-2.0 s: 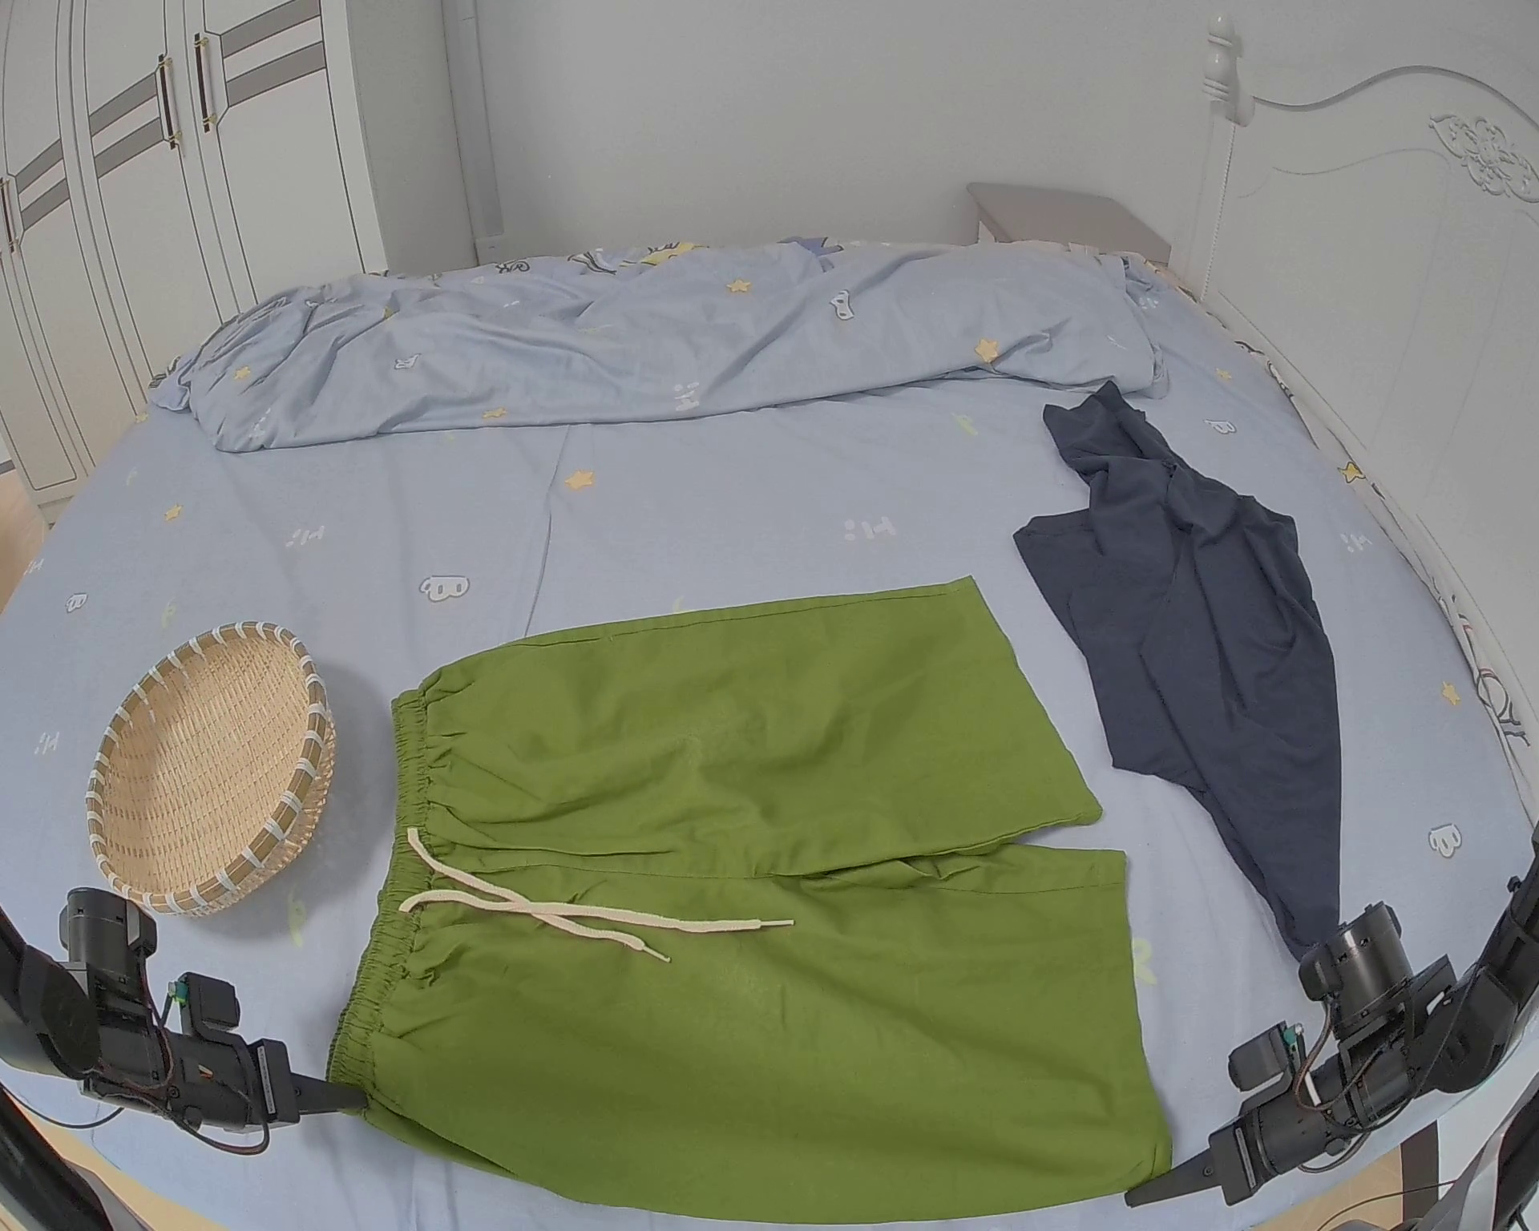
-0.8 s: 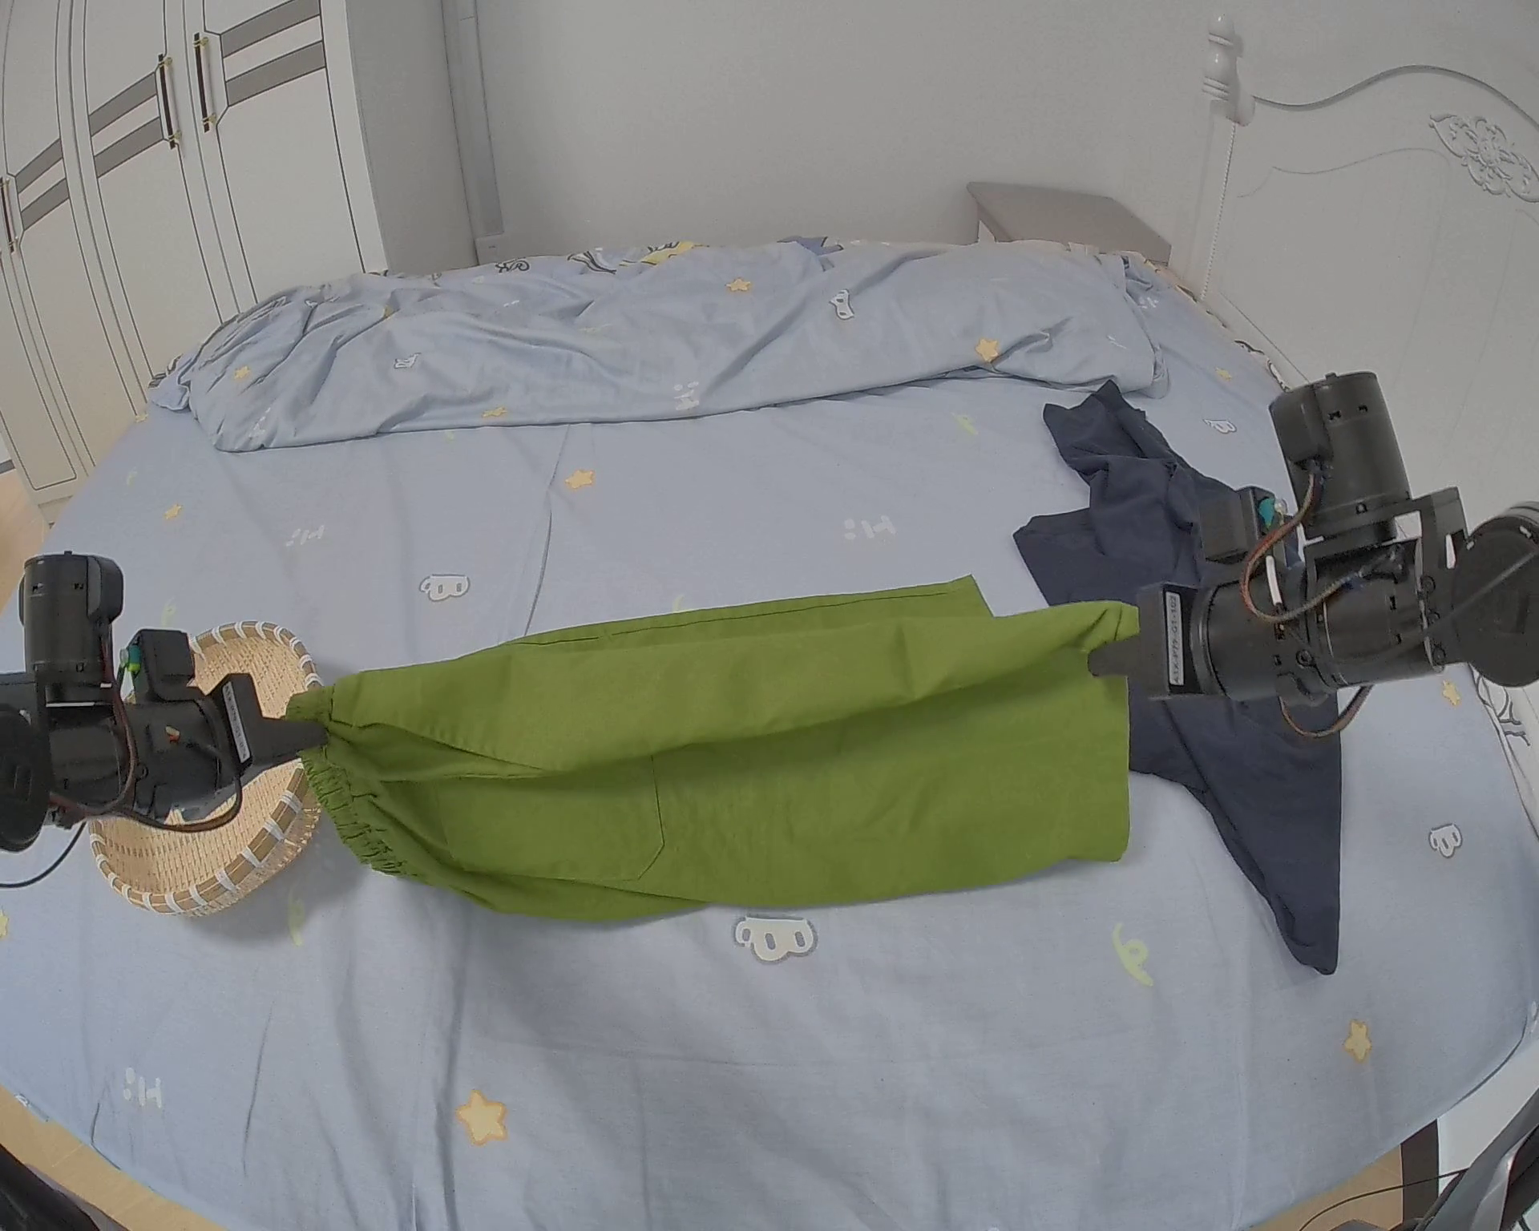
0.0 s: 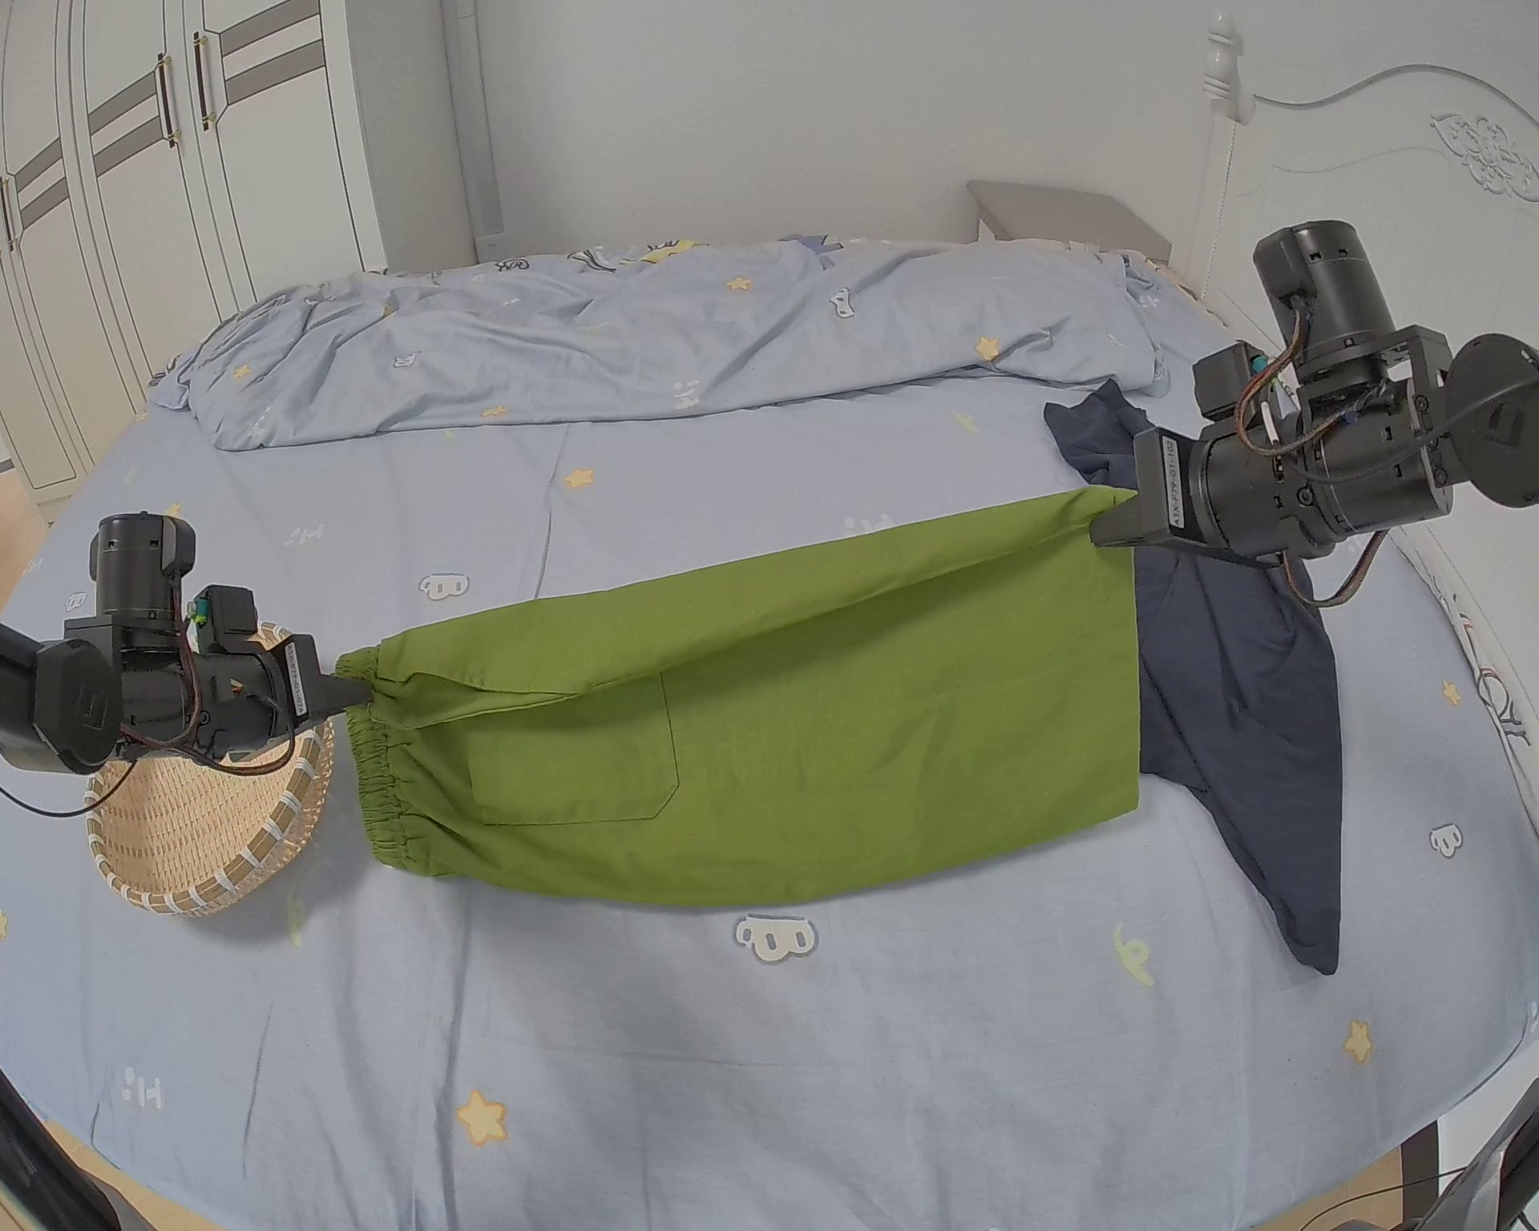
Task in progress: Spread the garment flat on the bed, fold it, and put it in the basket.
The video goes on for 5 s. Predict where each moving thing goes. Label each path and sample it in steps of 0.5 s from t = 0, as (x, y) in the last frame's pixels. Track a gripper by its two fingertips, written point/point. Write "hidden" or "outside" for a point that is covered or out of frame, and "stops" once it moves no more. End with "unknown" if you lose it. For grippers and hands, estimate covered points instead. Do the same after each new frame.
green shorts: (774, 719) (774, 700) (755, 705) (738, 719) (738, 724) stops
robot's left gripper: (358, 694)/(366, 690) (358, 687)/(365, 683) (350, 673)/(358, 669) (354, 685)/(362, 681) (368, 677)/(376, 674) (377, 689)/(385, 686) (374, 697)/(383, 694) (385, 687)/(393, 684) (382, 688)/(425, 673) (389, 685)/(470, 655) (351, 681)/(433, 657)
robot's right gripper: (1097, 532)/(1105, 534) (1109, 498)/(1117, 500) (1055, 510)/(1063, 512) (1037, 549)/(1044, 550) (1031, 570)/(1038, 572) (1030, 581)/(1037, 582) (1018, 595)/(1025, 596) (1013, 608)/(1020, 609) (1000, 621)/(1032, 624) (963, 622)/(1062, 632) (964, 624)/(1063, 635)

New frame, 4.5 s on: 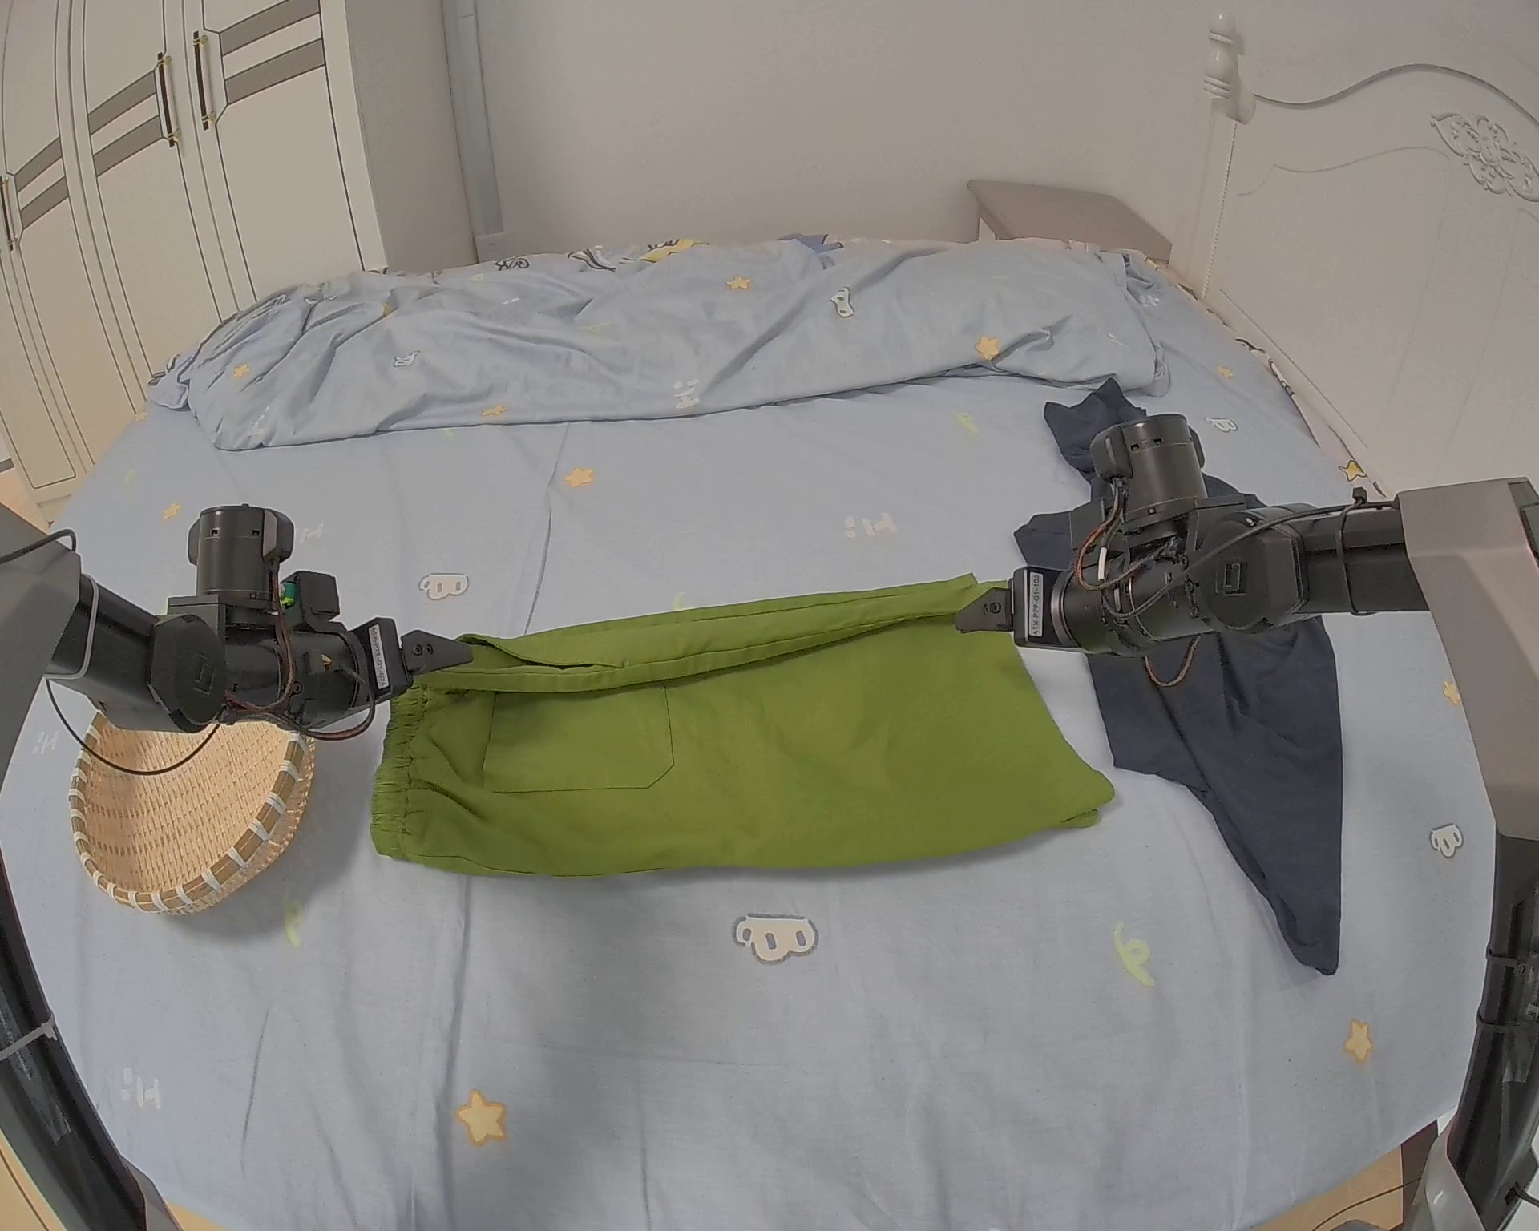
green shorts: (738, 736) (734, 733) (730, 731) (726, 729) (724, 721) (724, 721) (724, 721) (724, 721) (723, 722) (722, 723) (707, 719)
robot's left gripper: (389, 685)/(470, 655) (351, 681)/(433, 657) (410, 704)/(500, 688) (448, 622)/(528, 572) (446, 629)/(521, 579) (416, 668)/(496, 612) (376, 749)/(447, 701) (387, 771)/(455, 726) (422, 775)/(477, 727) (440, 759)/(452, 748) (418, 729)/(426, 721)
robot's right gripper: (963, 622)/(1062, 632) (964, 624)/(1063, 635) (996, 619)/(1095, 644) (1031, 624)/(1129, 656) (1041, 623)/(1137, 655) (1060, 607)/(1132, 653) (1060, 646)/(1127, 691) stops

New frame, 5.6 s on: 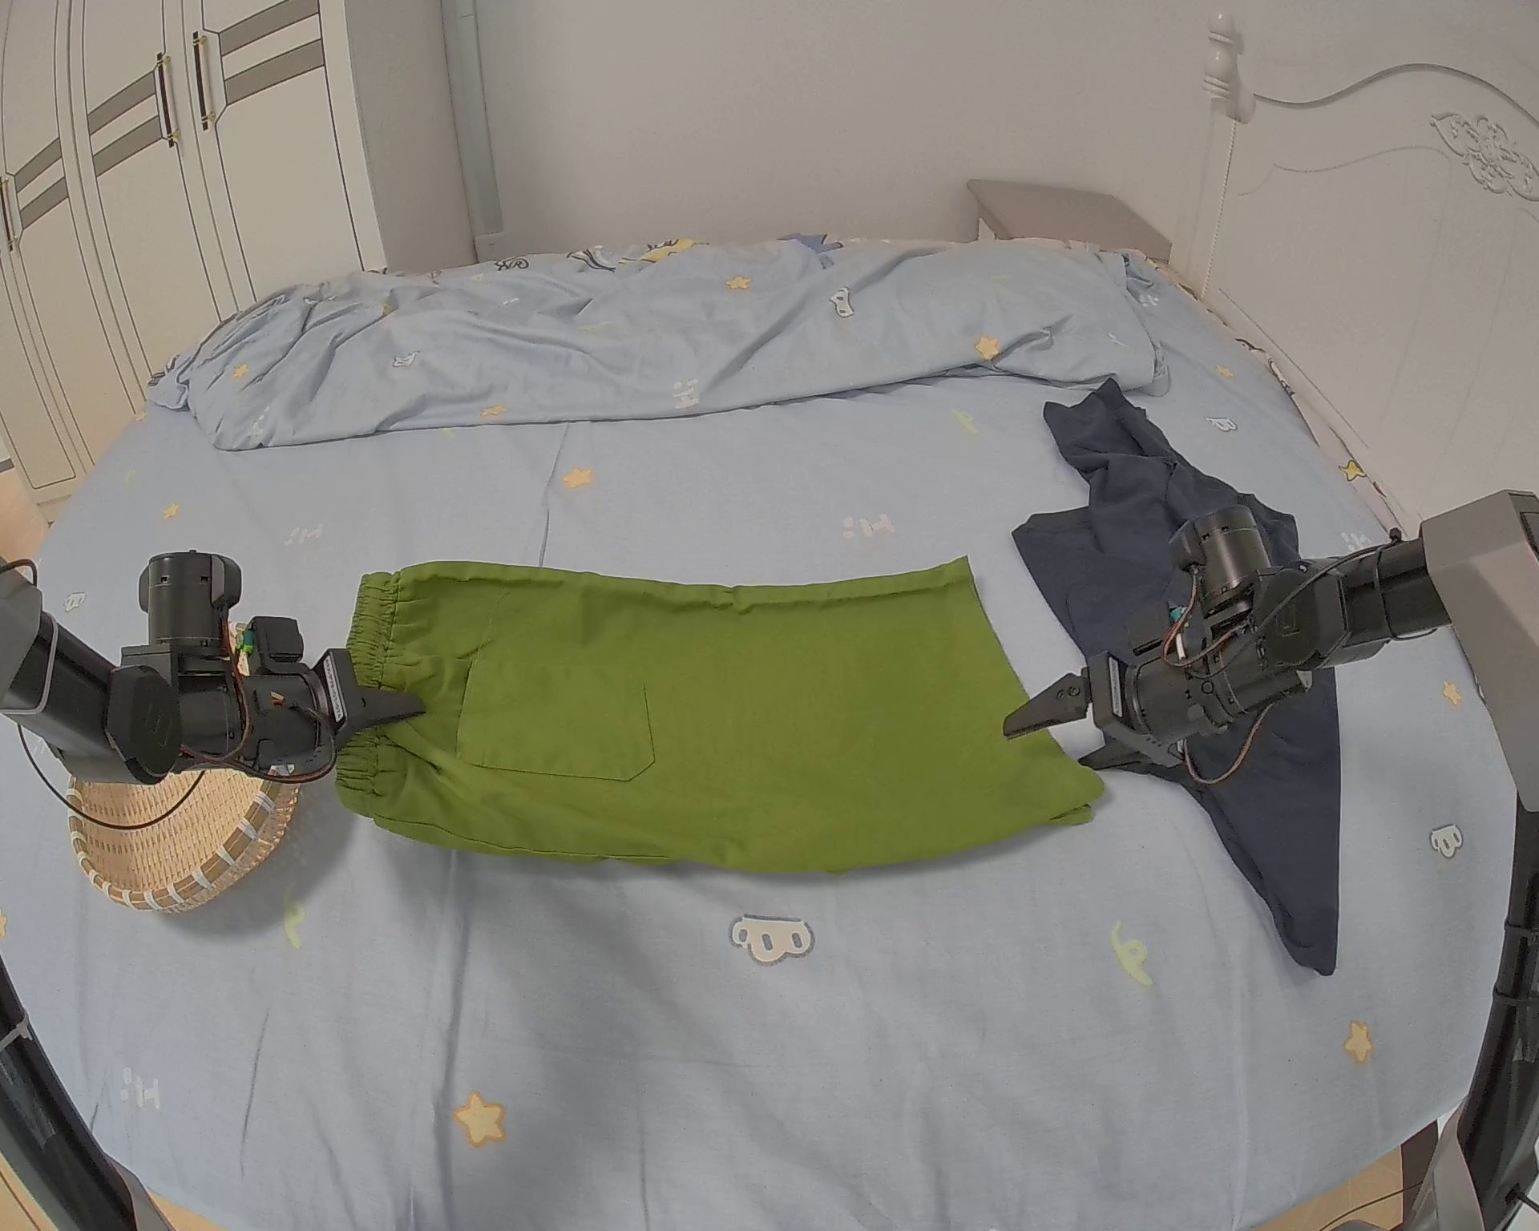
green shorts: (697, 716) (697, 718) (697, 719) (703, 719) (710, 738) (710, 863) (709, 962) (695, 992) (642, 986) (601, 972) (638, 961)
robot's left gripper: (409, 711)/(418, 704) (411, 711)/(419, 703) (412, 715)/(421, 707) (412, 718)/(421, 710) (409, 728)/(419, 721) (379, 855)/(389, 852) (350, 977)/(360, 976) (343, 978)/(354, 976) (291, 939)/(302, 939) (226, 874)/(239, 876) (384, 847)/(403, 849)
robot's right gripper: (1008, 729)/(1081, 763) (979, 771)/(1052, 798) (1036, 778)/(1041, 780) (1049, 759)/(1056, 762) (1071, 752)/(1078, 754) (1114, 905)/(1122, 906) (1123, 1055)/(1131, 1053) (1086, 1078)/(1153, 1065) (1108, 922)/(1194, 921) (1143, 884)/(1226, 889) (1147, 880)/(1231, 886)

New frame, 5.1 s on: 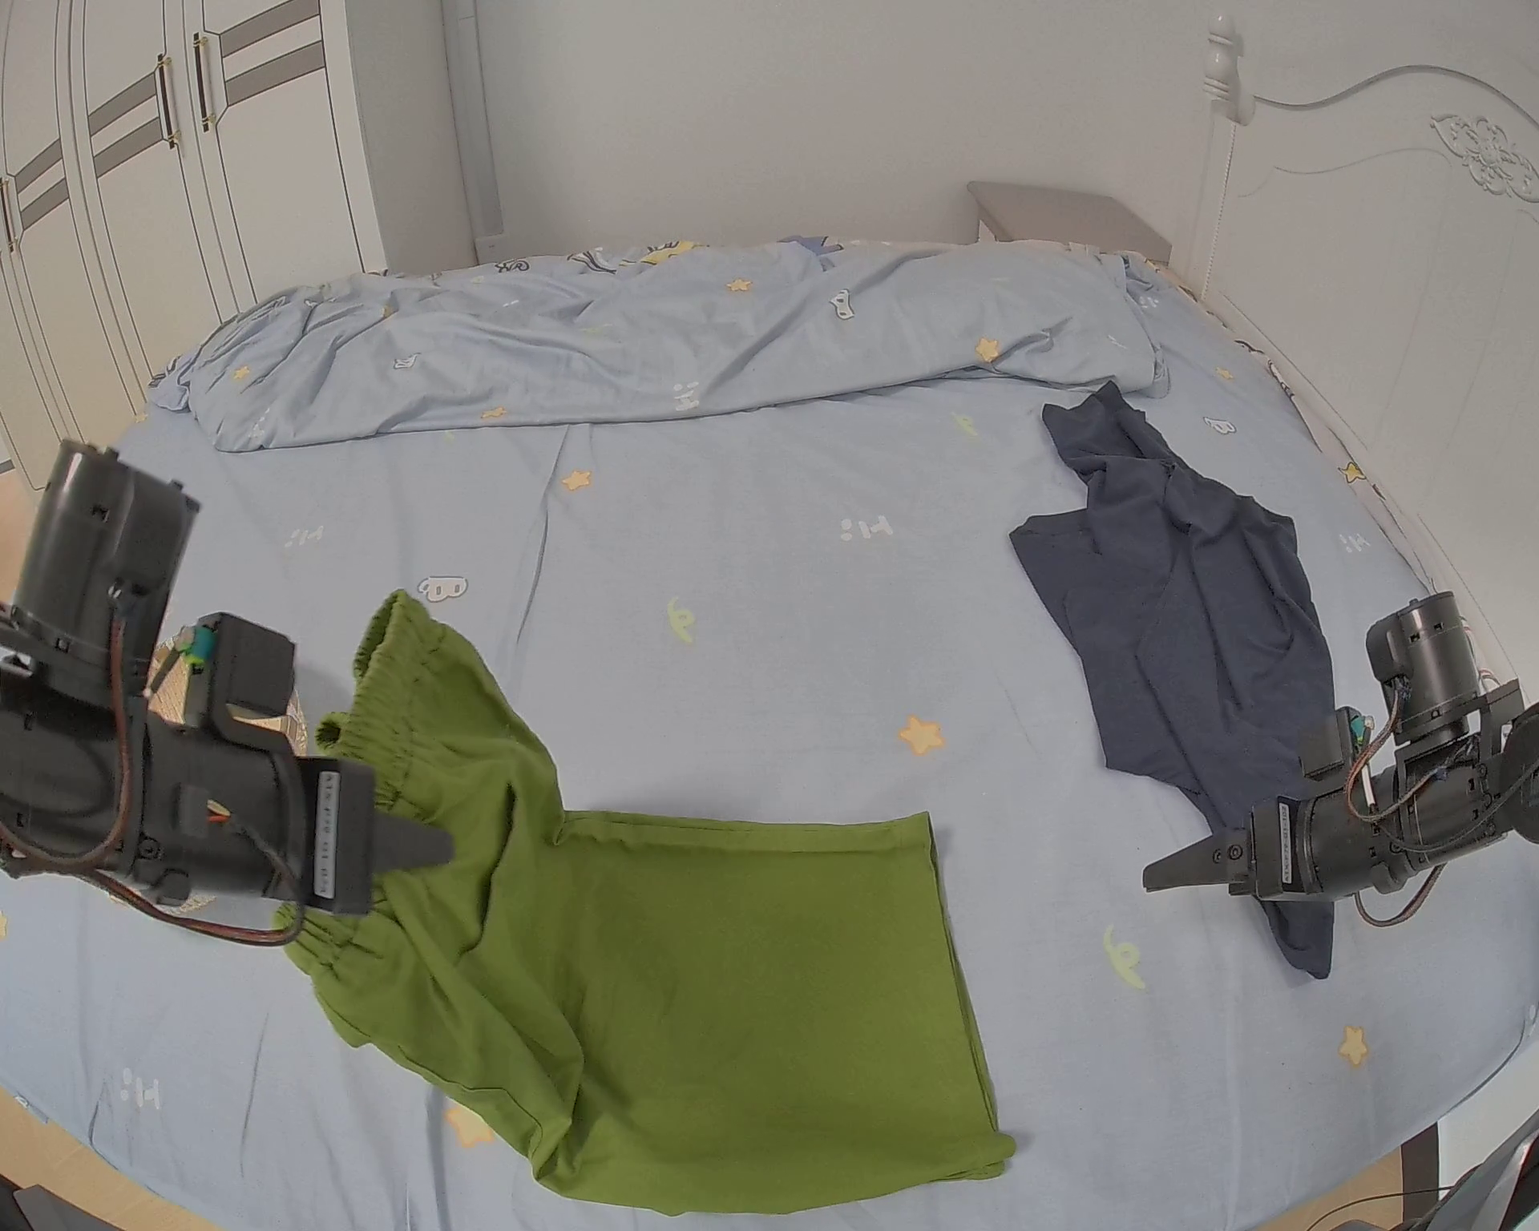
green shorts: (649, 959) (691, 978) (733, 996) (774, 1015) (774, 1015) (774, 1015) (775, 1015) (762, 1010) (688, 974) (613, 938) (604, 933)
robot's left gripper: (428, 839)/(449, 842) (697, 935)/(725, 943) (820, 977)/(849, 982) (791, 948)/(970, 960) (669, 905)/(812, 864) (532, 946)/(611, 932) (617, 1002)/(694, 989) (666, 1032)/(730, 1023) (647, 977)/(653, 975) (564, 910)/(570, 907) (559, 913)/(565, 910)

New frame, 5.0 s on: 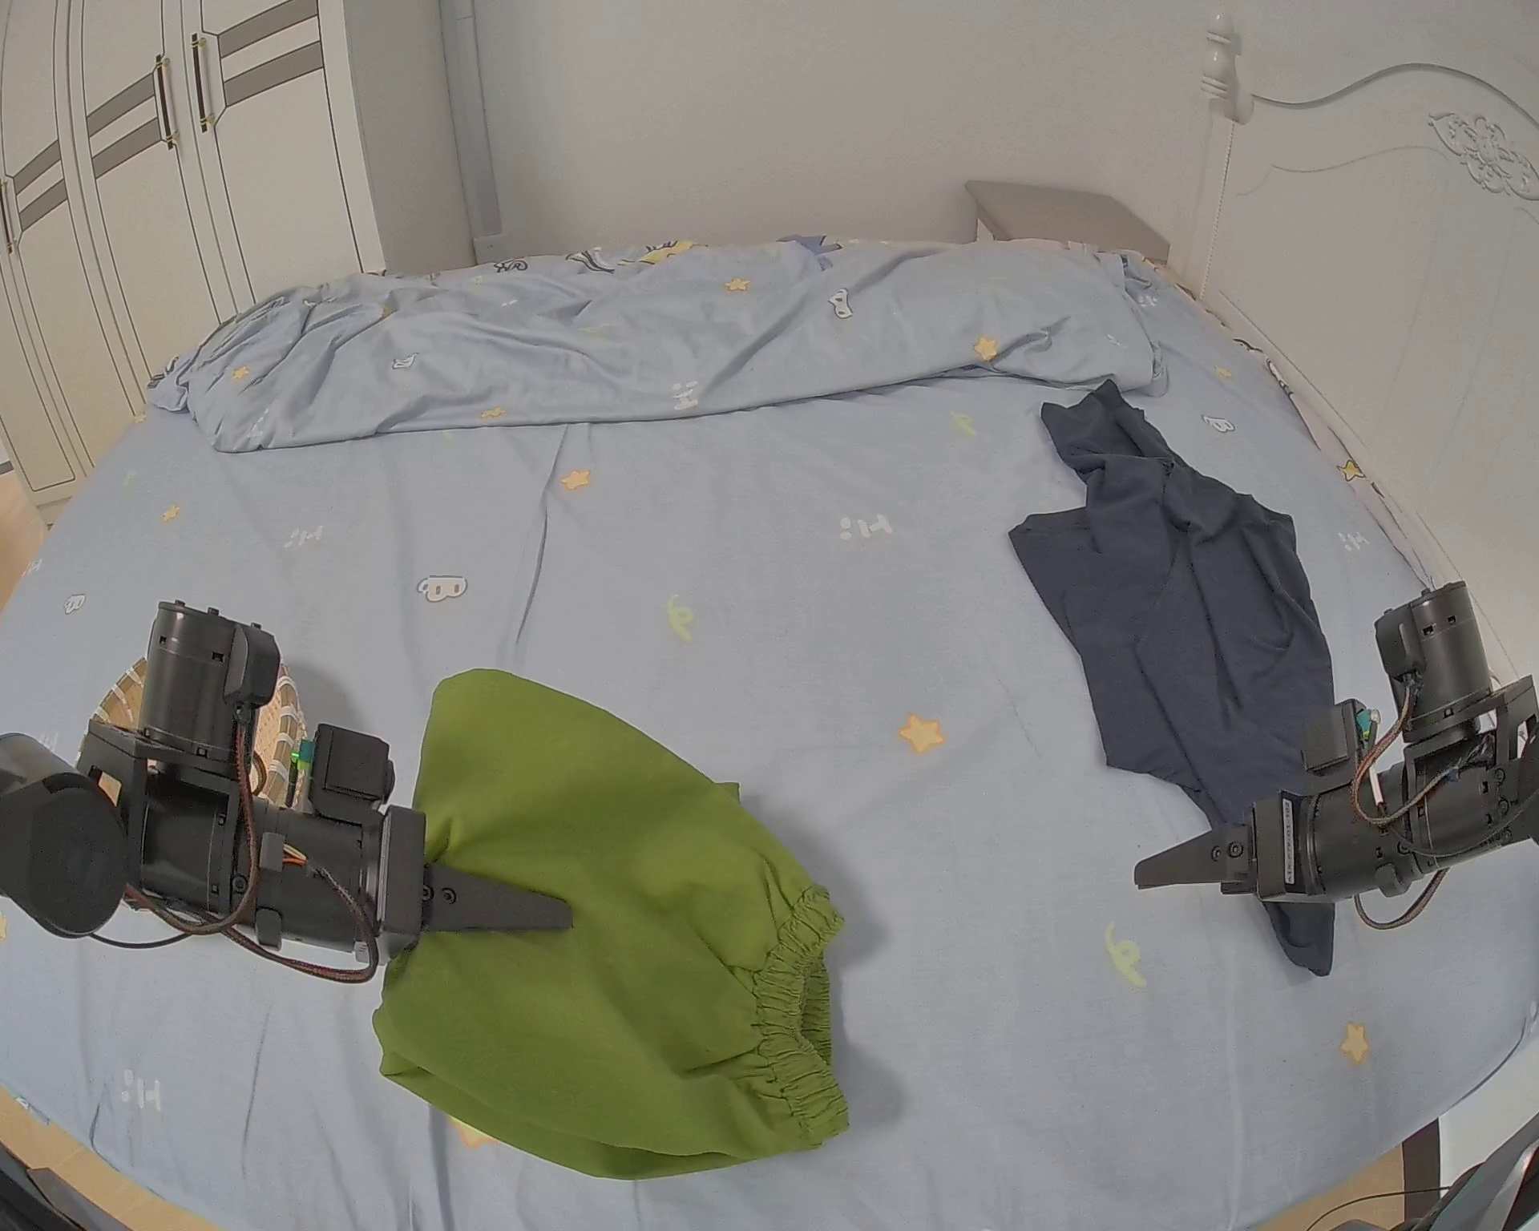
green shorts: (604, 933) (616, 959) (623, 969) (629, 925) (538, 823) (423, 708) (379, 717) (376, 765) stops
robot's left gripper: (559, 913)/(565, 910) (579, 936)/(585, 934) (592, 950)/(598, 949) (612, 895)/(619, 897) (496, 652)/(504, 656) (331, 500)/(338, 500) (317, 680)/(323, 679) (318, 803)/(324, 801) (322, 832)/(328, 830) (267, 817)/(337, 805) (178, 736)/(251, 738)

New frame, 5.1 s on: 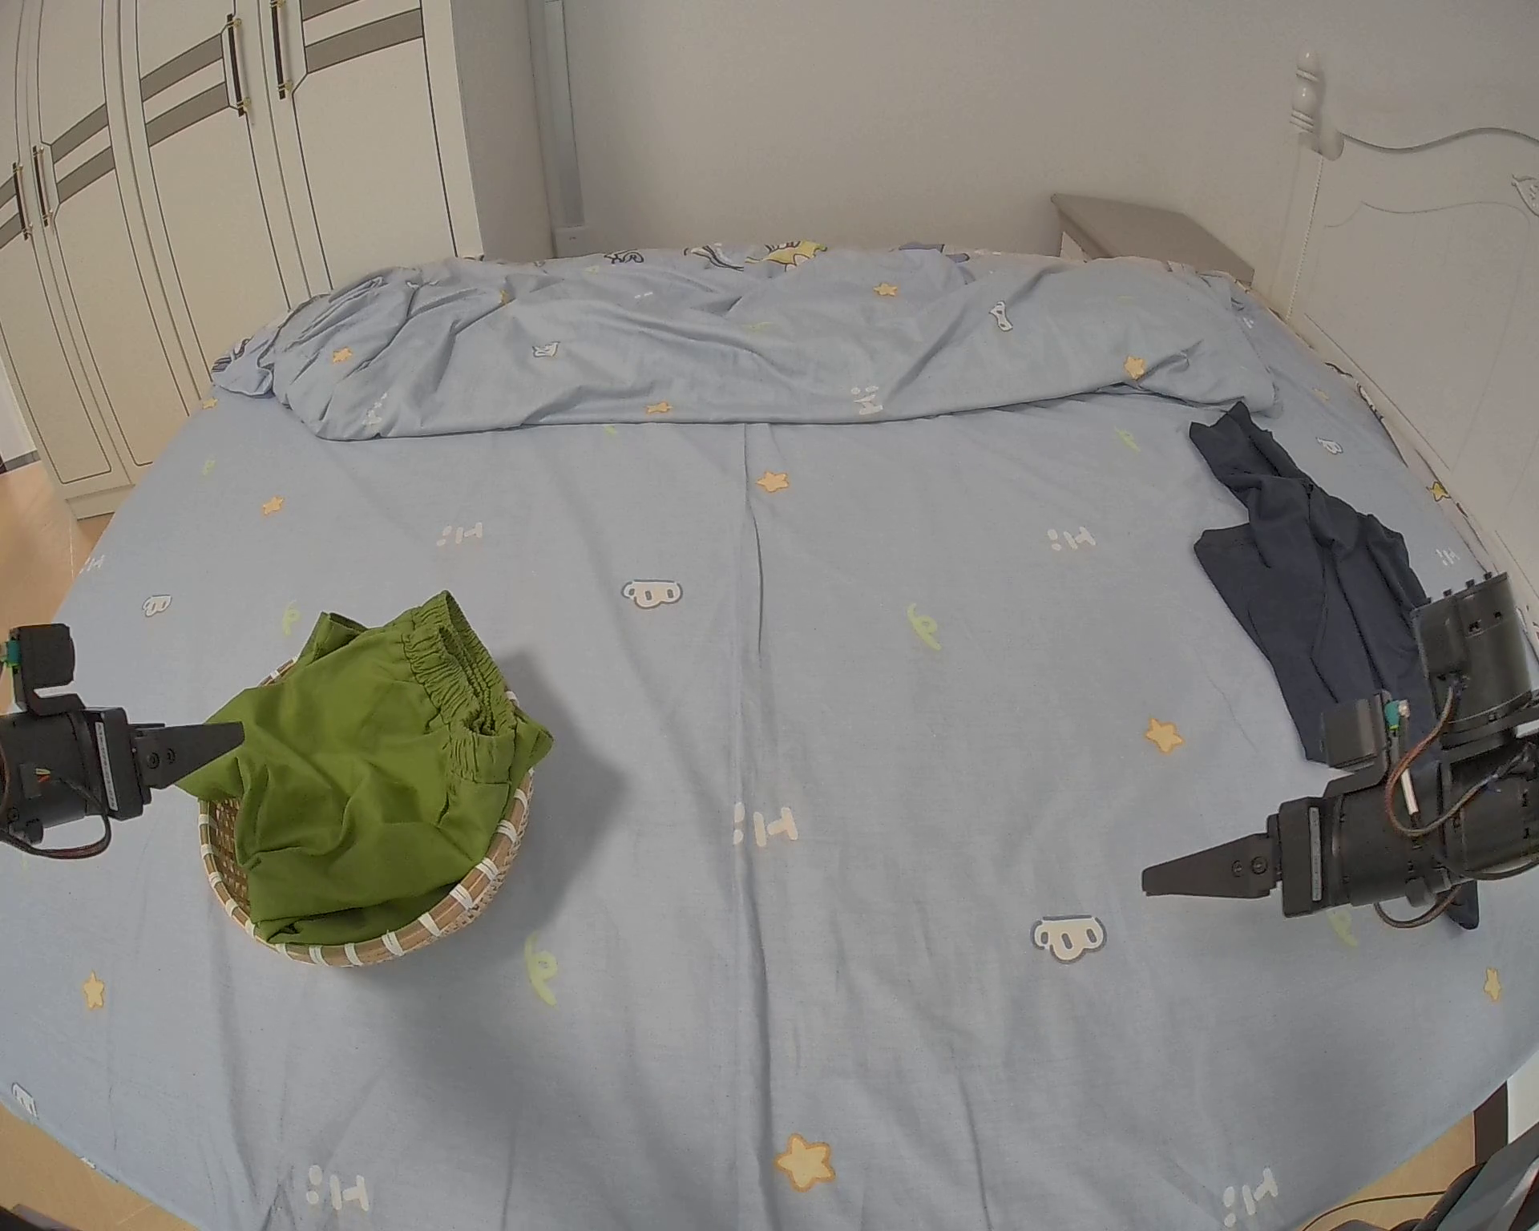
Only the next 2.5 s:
robot's left gripper: (164, 724)/(240, 731) (151, 804)/(231, 906) (150, 1076)/outside (174, 1121)/outside (44, 1019)/(146, 1068) (68, 1032)/(177, 1090)
robot's right gripper: (1147, 882)/(1229, 873) (1343, 922)/(1397, 847) (1414, 1044)/(1478, 966) (1401, 1076)/(1479, 1018) (1460, 999)/outside (1430, 1027)/(1523, 970)

